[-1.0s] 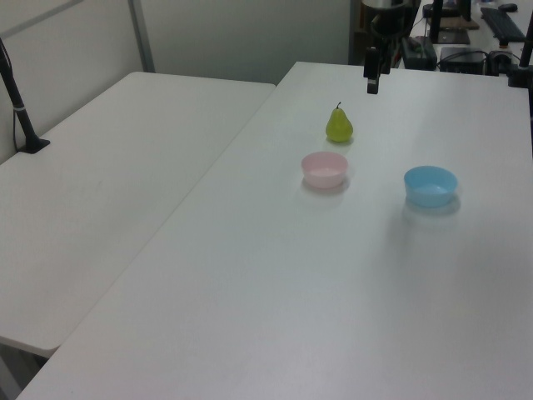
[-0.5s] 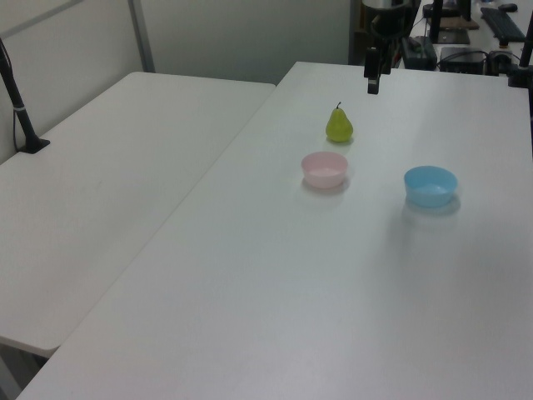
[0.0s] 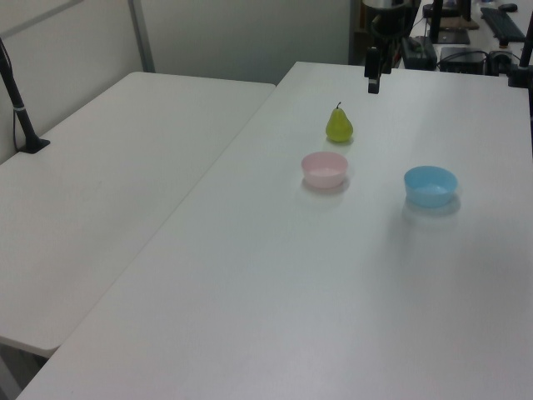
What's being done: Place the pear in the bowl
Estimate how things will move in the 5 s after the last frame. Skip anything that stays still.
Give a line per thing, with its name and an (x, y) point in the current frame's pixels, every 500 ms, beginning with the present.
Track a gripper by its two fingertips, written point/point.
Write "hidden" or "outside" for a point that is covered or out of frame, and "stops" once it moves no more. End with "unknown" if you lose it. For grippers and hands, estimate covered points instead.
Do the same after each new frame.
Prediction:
green pear: (339, 127) (339, 127) (339, 127) (339, 127) (339, 127) (338, 124) (339, 103) (337, 95) (331, 113) (330, 138) (327, 154)
gripper: (385, 74)/(373, 93) (381, 68)/(373, 86) (370, 78)/(361, 95) (354, 94)/(344, 110) (343, 112)/(333, 129) (337, 120)/(330, 131) (336, 99)/(328, 110) (338, 86)/(329, 97) (329, 107)/(319, 118) (330, 136)/(321, 148) (325, 148)/(316, 160)

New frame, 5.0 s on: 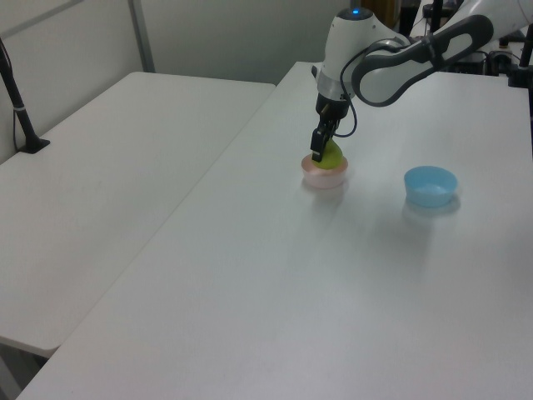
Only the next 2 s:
gripper: (325, 148)/(316, 160) (324, 150)/(314, 166) (327, 133)/(315, 151) (364, 90)/(352, 110) (394, 73)/(382, 92)

